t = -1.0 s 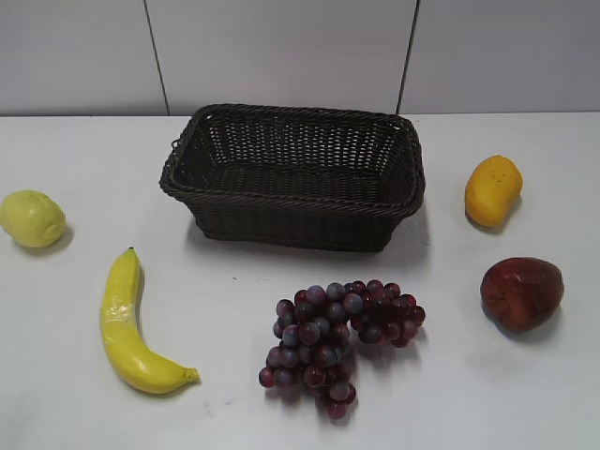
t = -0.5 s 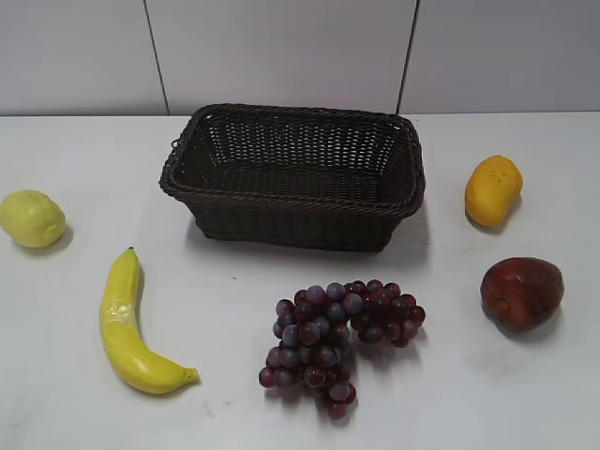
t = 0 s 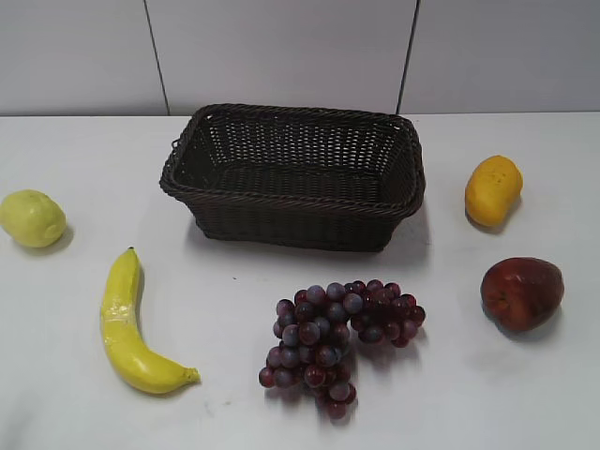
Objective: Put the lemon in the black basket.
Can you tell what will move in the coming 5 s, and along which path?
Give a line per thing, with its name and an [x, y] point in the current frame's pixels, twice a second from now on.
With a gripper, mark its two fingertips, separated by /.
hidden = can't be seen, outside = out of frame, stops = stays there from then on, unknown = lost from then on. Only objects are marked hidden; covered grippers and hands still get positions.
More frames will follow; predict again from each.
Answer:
yellow lemon: [33, 218] [33, 218] [33, 218] [31, 216] [23, 205] [35, 111] [140, 43] [254, 119] [282, 159] [279, 169] [277, 176]
robot's left gripper: outside outside outside/[41, 188] [3, 224]/[47, 196] [9, 226]/[51, 200] outside/[40, 103] [139, 6]/[183, 7] [271, 103]/[309, 111] [272, 169]/[308, 178] [260, 124]/[304, 133] [74, 56]/[125, 67]

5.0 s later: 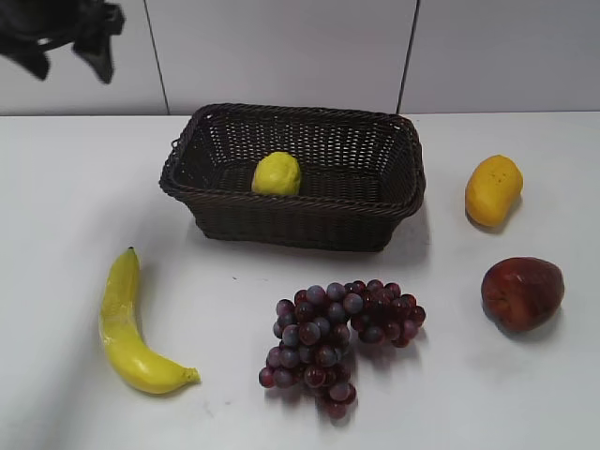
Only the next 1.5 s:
robot's left gripper: [53, 67]/[105, 78] outside outside outside

